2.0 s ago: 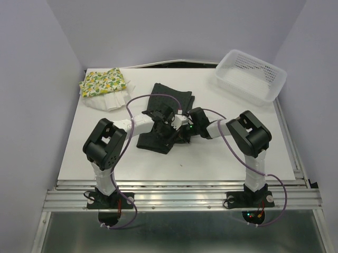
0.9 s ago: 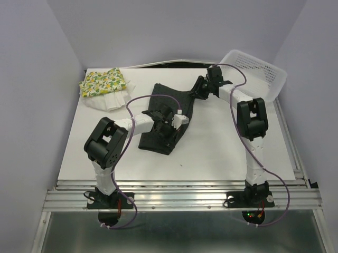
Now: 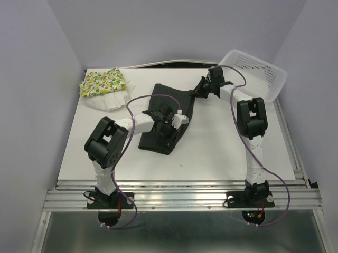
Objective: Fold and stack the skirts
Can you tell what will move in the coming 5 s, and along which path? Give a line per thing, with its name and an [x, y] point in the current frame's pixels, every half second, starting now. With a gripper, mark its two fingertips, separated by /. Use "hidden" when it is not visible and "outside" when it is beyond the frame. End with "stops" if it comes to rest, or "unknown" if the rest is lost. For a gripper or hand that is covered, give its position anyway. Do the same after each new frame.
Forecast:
robot's left gripper: [175, 148]/[175, 148] [175, 148]/[175, 148] [175, 148]/[175, 148] [175, 148]/[175, 148] [175, 148]/[175, 148] [176, 148]/[176, 148] [176, 148]/[176, 148] [176, 148]/[176, 148] [176, 148]/[176, 148] [172, 141]/[175, 145] [155, 133]/[159, 144]
robot's right gripper: [190, 94]/[190, 94] [197, 96]/[197, 96] [197, 97]/[204, 101] [195, 96]/[200, 99] [192, 98]/[200, 102] [194, 99]/[204, 103] [197, 102]/[199, 103] [174, 93]/[177, 92] [194, 87]/[205, 85] [176, 97]/[182, 97] [174, 113]/[180, 112]

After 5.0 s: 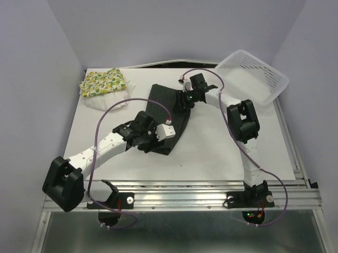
dark dotted skirt: [165, 119] [166, 117] [167, 115] [167, 114] [168, 115] [168, 115] [166, 123] [167, 127] [169, 131] stops
robot's left gripper: [152, 137]/[155, 147] [151, 144]/[151, 154] [155, 145]/[155, 147] [157, 144]/[157, 146] [159, 146]/[159, 153] [162, 147]/[162, 147] [166, 145]/[166, 145] [166, 151]/[166, 151] [170, 138]/[170, 138] [163, 125]/[163, 125] [167, 131]/[167, 131]
robot's right gripper: [174, 111]/[180, 110] [171, 109]/[176, 108] [163, 126]/[167, 127] [163, 124]/[167, 124] [161, 121]/[165, 121] [161, 128]/[164, 128] [160, 139]/[163, 139] [152, 113]/[156, 112] [154, 138]/[156, 139] [158, 146]/[161, 145] [160, 114]/[164, 113]

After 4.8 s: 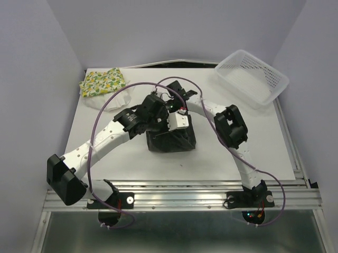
dark dotted skirt: [171, 132] [171, 132] [170, 137] [170, 138] [170, 138] [170, 138] [169, 138] [171, 135] [177, 126] stops
robot's left gripper: [166, 129]/[166, 129] [168, 131]/[168, 131] [168, 122]/[168, 122] [164, 120]/[164, 120] [164, 118]/[165, 120] [159, 95]/[164, 103] [161, 111]/[166, 116] [157, 123]/[161, 124] [146, 100]/[158, 105] [108, 94]/[125, 93] [111, 117]/[125, 113]
robot's right gripper: [151, 128]/[155, 126] [167, 114]/[171, 114] [167, 129]/[168, 130] [168, 130]/[168, 131] [167, 127]/[168, 128] [172, 107]/[181, 105] [174, 105]/[180, 104] [175, 128]/[179, 130] [180, 111]/[188, 112] [146, 123]/[158, 114] [151, 129]/[160, 122]

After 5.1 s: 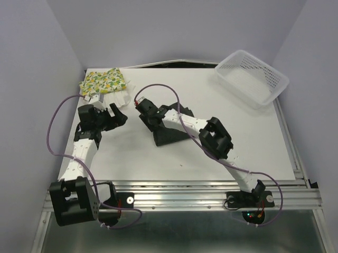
dark dotted skirt: [175, 125] [173, 123] [172, 120] [171, 119] [171, 117] [162, 103] [147, 87] [138, 78] [133, 70] [123, 67] [113, 69]
robot's left gripper: [113, 121]/[127, 117] [131, 126]/[142, 122] [150, 126]/[159, 122] [155, 126]/[163, 120] [159, 118]/[161, 117] [151, 101]/[153, 101] [136, 82]/[138, 83] [130, 73]/[132, 73] [126, 68]/[128, 68] [117, 64]/[119, 64] [106, 67]/[107, 66]
robot's right gripper: [154, 126]/[158, 122] [161, 114]/[162, 113] [152, 114]/[153, 113] [151, 110]/[152, 110] [153, 107]/[154, 107] [172, 84]/[186, 89] [180, 89]/[194, 93] [179, 90]/[193, 94] [179, 91]/[193, 95] stops

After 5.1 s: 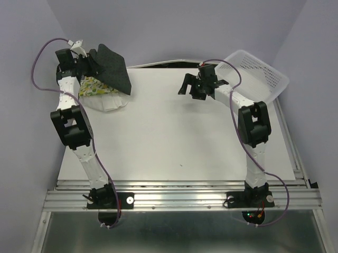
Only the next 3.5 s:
dark dotted skirt: [110, 70] [110, 79] [107, 80] stops
robot's left gripper: [102, 69]/[103, 68] [98, 81]/[99, 81] [87, 86]/[95, 85] [68, 82]/[81, 81] [77, 79]/[83, 80] [83, 94]/[88, 94] [67, 76]/[86, 77] [118, 103]/[134, 109]
robot's right gripper: [179, 93]/[192, 97] [178, 95]/[191, 98] [178, 95]/[191, 99] [179, 95]/[192, 97] [181, 100]/[194, 100] [185, 104]/[199, 103] [203, 100]/[217, 100] [210, 118]/[225, 117]

